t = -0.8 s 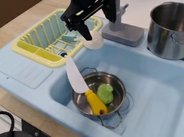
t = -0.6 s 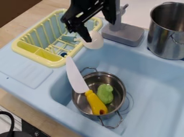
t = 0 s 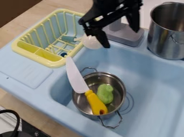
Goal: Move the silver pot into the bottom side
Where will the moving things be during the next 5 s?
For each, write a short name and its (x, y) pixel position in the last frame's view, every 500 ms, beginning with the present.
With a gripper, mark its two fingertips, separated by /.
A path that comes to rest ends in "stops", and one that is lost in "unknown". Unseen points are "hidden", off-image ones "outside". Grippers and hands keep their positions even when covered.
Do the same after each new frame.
tall silver pot: (172, 31) (172, 31) (172, 31) (172, 31) (172, 31) (172, 31) (172, 31) (172, 31) (175, 31) (170, 25) (153, 27)
black robot gripper: (108, 47)/(136, 31) (123, 28)/(154, 9) (134, 27)/(165, 10) (144, 26)/(175, 11) (149, 26)/(180, 13) (145, 30)/(177, 16) (146, 37)/(179, 23) (153, 39)/(175, 24) (157, 38)/(164, 29) (150, 36)/(156, 27) (132, 42)/(138, 31)

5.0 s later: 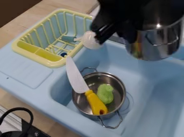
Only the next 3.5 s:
tall silver pot: (153, 27) (117, 25) (83, 28) (55, 40) (40, 48) (26, 53) (22, 53) (22, 52)
black robot gripper: (132, 42)/(138, 31) (95, 42)/(101, 31) (63, 47)/(69, 37) (40, 61)/(46, 50) (26, 68)/(32, 56) (11, 74)/(17, 59) (6, 71)/(13, 57) (1, 59)/(9, 43)

